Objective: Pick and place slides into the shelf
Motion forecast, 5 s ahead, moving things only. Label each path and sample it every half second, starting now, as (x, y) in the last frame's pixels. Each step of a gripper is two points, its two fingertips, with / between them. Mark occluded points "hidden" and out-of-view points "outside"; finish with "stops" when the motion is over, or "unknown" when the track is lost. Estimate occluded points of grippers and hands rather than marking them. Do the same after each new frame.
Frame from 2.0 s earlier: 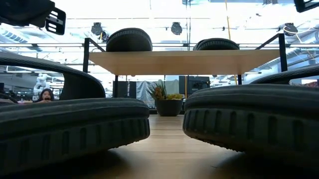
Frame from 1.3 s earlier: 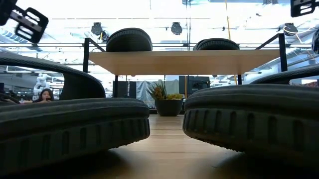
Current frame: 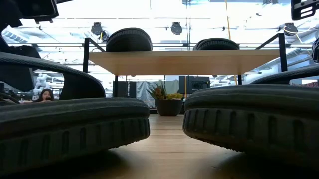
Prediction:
black slide sandal: (67, 117) (67, 117) (67, 117) (63, 100) (59, 82) (54, 72) (50, 89) (60, 110) (65, 114) stops
robot's left gripper: (26, 88)/outside (17, 96)/outside (9, 77)/outside outside outside outside (1, 41)/(1, 41) (62, 71)/(37, 51) (85, 68)/(14, 7) outside outside

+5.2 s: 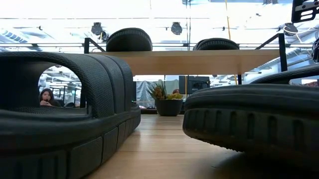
black slide sandal: (65, 114) (65, 114) (65, 114) (69, 111) (73, 107) (81, 102) (97, 62) (123, 53) (126, 58) (124, 65) (122, 82)
robot's left gripper: outside outside (52, 51)/outside (82, 57)/outside (104, 56)/(57, 94) (93, 85)/(88, 89) (105, 25)/(105, 26) (134, 20)/(134, 21) (135, 30)/(135, 30) (128, 50)/(128, 50) (123, 67)/(123, 67)

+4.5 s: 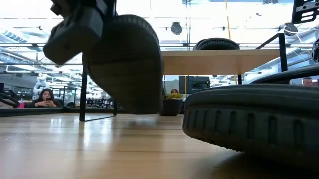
black slide sandal: (125, 64) (122, 81) (119, 102) (116, 109) stops
robot's left gripper: (129, 48)/(129, 48) (122, 66)/(122, 66) (124, 85)/(124, 88) (119, 91)/(116, 105) (124, 18)/(116, 29) outside (80, 12)/(80, 12) outside (104, 35)/(104, 35) (97, 59)/(97, 59) (95, 51)/(95, 51)
robot's right gripper: outside outside outside outside outside outside outside outside outside (284, 18)/(284, 18) (282, 32)/(282, 32)

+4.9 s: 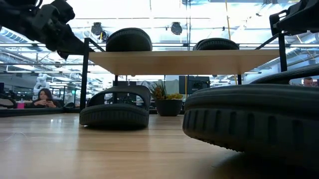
black slide sandal: (129, 41) (130, 39) (130, 37) (130, 37) (130, 37) (130, 37) (130, 37) (130, 37) (127, 36) (125, 34) (124, 33)
robot's left gripper: (95, 53)/(95, 53) (95, 50)/(95, 50) (91, 45)/(91, 45) (92, 46)/(92, 46) (92, 46)/(92, 46) (94, 40)/(94, 40) (94, 42)/(94, 42) (94, 43)/(94, 43) (93, 44)/(93, 44) (91, 44)/(91, 44) (93, 53)/(93, 53)
robot's right gripper: (282, 30)/(282, 30) (278, 38)/(278, 38) (275, 38)/(275, 38) (256, 20)/(256, 20) (266, 44)/(266, 44) (271, 45)/(271, 45) (268, 37)/(268, 37) (277, 52)/(277, 52) (279, 49)/(279, 49) (280, 47)/(280, 47) (276, 62)/(276, 62)

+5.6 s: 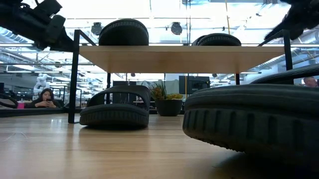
black slide sandal: (257, 116) (257, 116) (257, 116) (257, 116) (257, 116) (257, 116) (258, 117) (261, 118) (265, 112) (259, 75) (240, 51)
robot's left gripper: (85, 51)/(85, 51) (86, 45)/(86, 45) (82, 15)/(82, 15) outside outside (253, 4)/outside outside outside (313, 67)/outside (301, 63)/(302, 64) outside
robot's right gripper: (269, 43)/(269, 43) outside outside outside outside outside outside stops

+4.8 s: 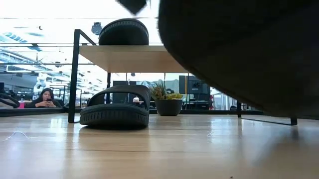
black slide sandal: (247, 52) (230, 49) (226, 67) (222, 85) (230, 104) (237, 111) (237, 110) (237, 110) (241, 110) (253, 109) (256, 109)
robot's left gripper: (247, 24)/(247, 24) (211, 31)/(211, 31) (209, 56)/(209, 56) (203, 82)/(203, 82) (223, 101)/(226, 104) (225, 81)/(237, 87) (193, 81)/(192, 81) (187, 90)/(187, 90) (191, 119)/(191, 119) (214, 113)/(214, 113) (241, 107)/(241, 107)

